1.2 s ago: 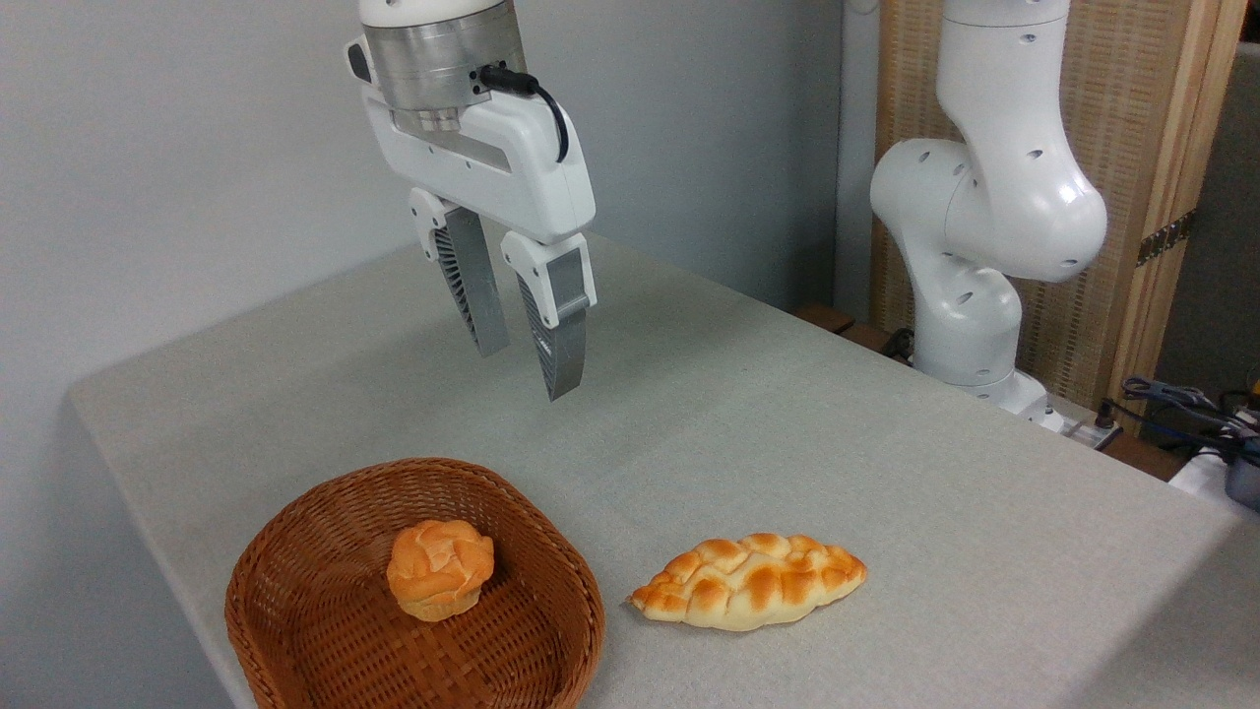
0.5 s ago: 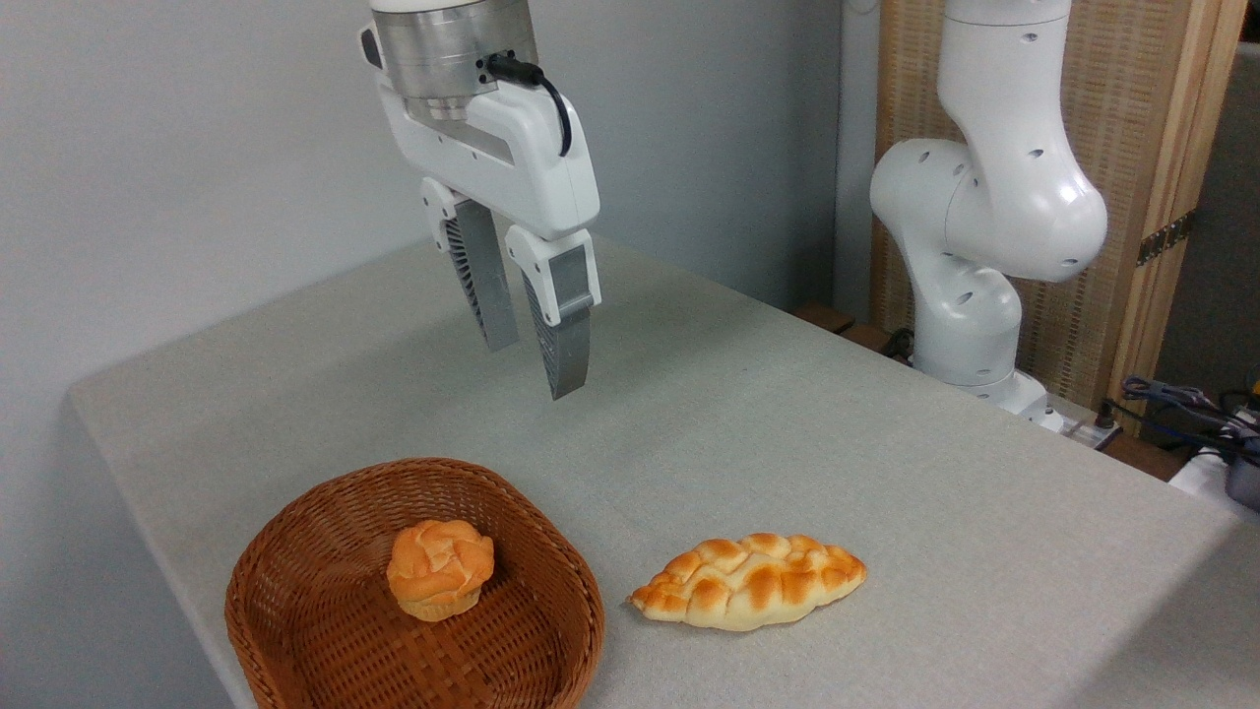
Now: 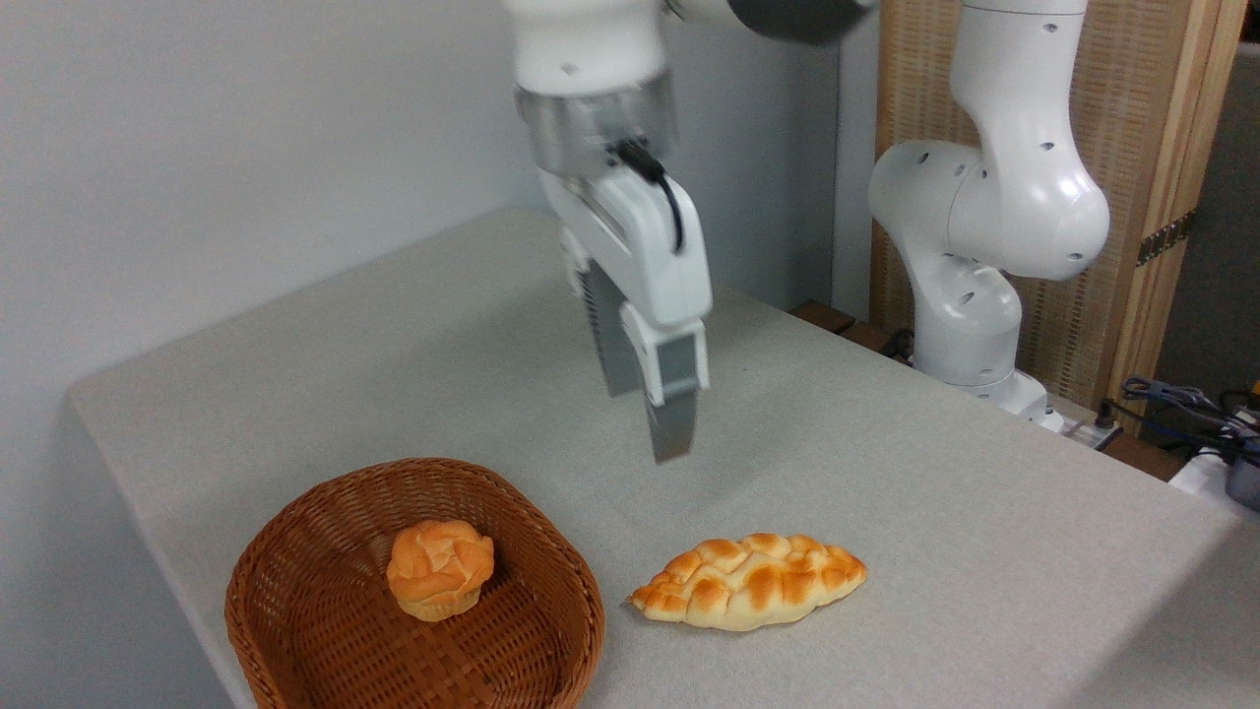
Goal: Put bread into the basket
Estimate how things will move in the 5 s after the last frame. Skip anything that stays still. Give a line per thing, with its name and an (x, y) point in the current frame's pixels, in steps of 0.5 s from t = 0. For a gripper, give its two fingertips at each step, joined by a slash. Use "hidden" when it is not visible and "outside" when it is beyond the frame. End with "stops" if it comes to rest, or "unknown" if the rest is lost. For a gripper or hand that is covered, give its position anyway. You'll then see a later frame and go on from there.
long braided bread: (750, 583) (750, 583) (750, 583) (750, 583) (746, 556) (654, 474) (467, 574) (427, 627) (421, 655) (419, 666) (419, 666)
robot gripper: (624, 390)/(673, 457) (713, 484)/(755, 556) (741, 542)/(776, 606) (751, 563)/(774, 608) (751, 543)/(767, 575) (666, 462)/(681, 486) (481, 558)/(505, 581) (436, 555)/(476, 595) (426, 516)/(483, 577) (436, 465)/(500, 530) (461, 406)/(523, 463)

